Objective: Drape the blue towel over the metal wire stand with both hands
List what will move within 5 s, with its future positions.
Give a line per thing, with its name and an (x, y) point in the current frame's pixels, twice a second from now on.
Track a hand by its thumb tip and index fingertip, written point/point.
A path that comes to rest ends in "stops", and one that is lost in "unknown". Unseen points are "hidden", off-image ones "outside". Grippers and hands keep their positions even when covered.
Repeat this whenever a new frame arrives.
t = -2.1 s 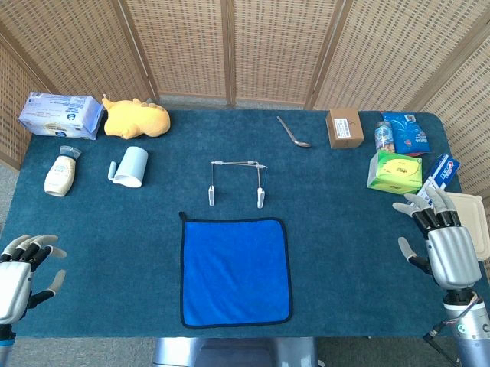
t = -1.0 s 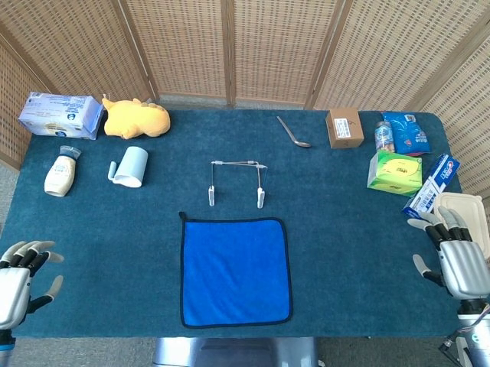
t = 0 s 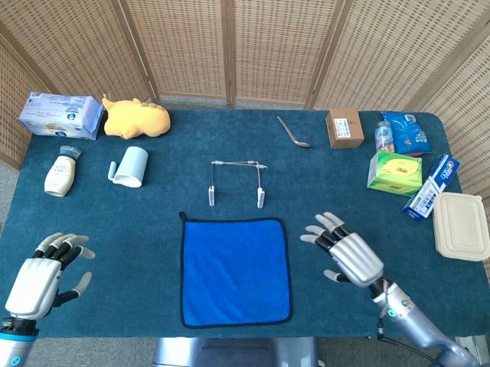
left robot hand: (90, 273)/(94, 256) (88, 274)/(94, 257) (88, 274)/(93, 257) (88, 275)/(93, 258) (88, 275)/(93, 258) (87, 275)/(92, 258) (85, 275)/(90, 258) (83, 275)/(88, 258) (82, 275)/(87, 258) (81, 276)/(86, 257) (97, 278)/(108, 252)
right robot hand: (325, 272)/(301, 238) (303, 270)/(274, 242) (289, 268)/(259, 245) (290, 266)/(258, 244) (292, 264)/(260, 242) (289, 265)/(257, 245) (282, 267)/(249, 247) (275, 265)/(248, 249) (272, 262)/(255, 255) (274, 264)/(264, 263) (275, 264)/(265, 262)

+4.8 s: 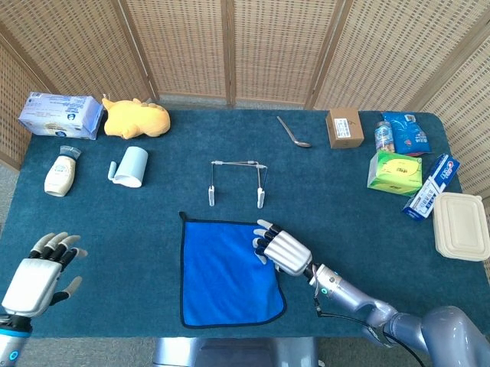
blue towel: (231, 272) (232, 272) (232, 272) (233, 271) (233, 271) (234, 271) (234, 271) (237, 270) (238, 269) (238, 268) (237, 263)
left robot hand: (80, 278)/(87, 254) (123, 278)/(140, 249) (149, 278)/(177, 255) (164, 273)/(192, 253) (176, 270)/(204, 251) (182, 269)/(209, 249) (190, 268)/(211, 252) (199, 267)/(215, 257) (201, 266)/(210, 263) (199, 264)/(206, 263) (192, 258)/(198, 257)
right robot hand: (275, 265)/(265, 263) (276, 264)/(265, 261) (277, 262)/(266, 259) (279, 261)/(267, 258) (280, 260)/(269, 257) (281, 258)/(269, 255) (282, 258)/(270, 255) (283, 257)/(271, 254) (284, 256)/(272, 253) stops

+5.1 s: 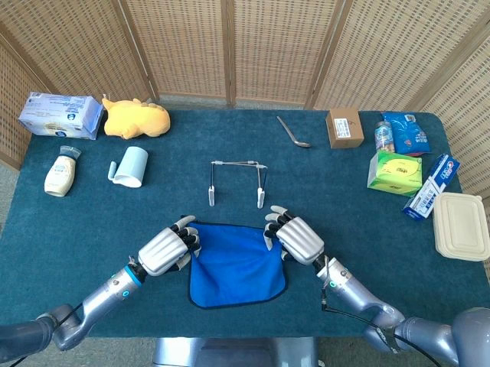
blue towel: (237, 261) (236, 236) (237, 204) (231, 180) (227, 167) (226, 167) (227, 169) (228, 171) (229, 174) stops
left robot hand: (191, 256)/(196, 255) (180, 235)/(187, 232) (176, 199)/(185, 196) (174, 164)/(185, 161) (173, 147)/(185, 145) (175, 147)/(186, 145) (177, 151)/(188, 149) (178, 155)/(189, 154) (178, 158)/(188, 157) stops
right robot hand: (282, 254)/(269, 249) (283, 232)/(270, 224) (288, 196)/(275, 184) (283, 171)/(270, 158) (273, 158)/(260, 145) (270, 159)/(259, 147) (271, 160)/(261, 150) (273, 163)/(263, 153) (273, 165)/(264, 155) (276, 164)/(266, 154) (280, 164)/(270, 154)

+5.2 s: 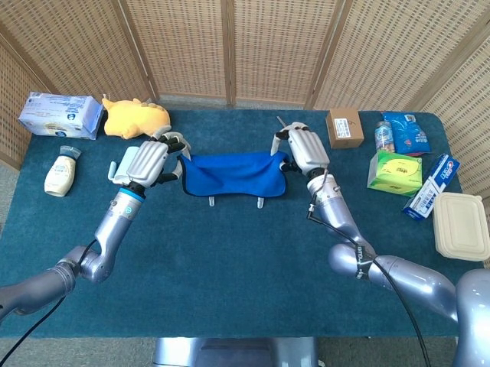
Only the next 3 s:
left robot hand: (180, 161)/(190, 160) (180, 166)/(190, 152) (178, 170)/(189, 135) (172, 173)/(184, 133) (161, 179)/(174, 138) (145, 187)/(155, 144) (96, 225)/(100, 187)
right robot hand: (281, 164)/(272, 154) (284, 170)/(273, 148) (286, 174)/(269, 131) (291, 175)/(272, 130) (306, 174)/(286, 131) (329, 174)/(312, 131) (364, 192)/(355, 151)

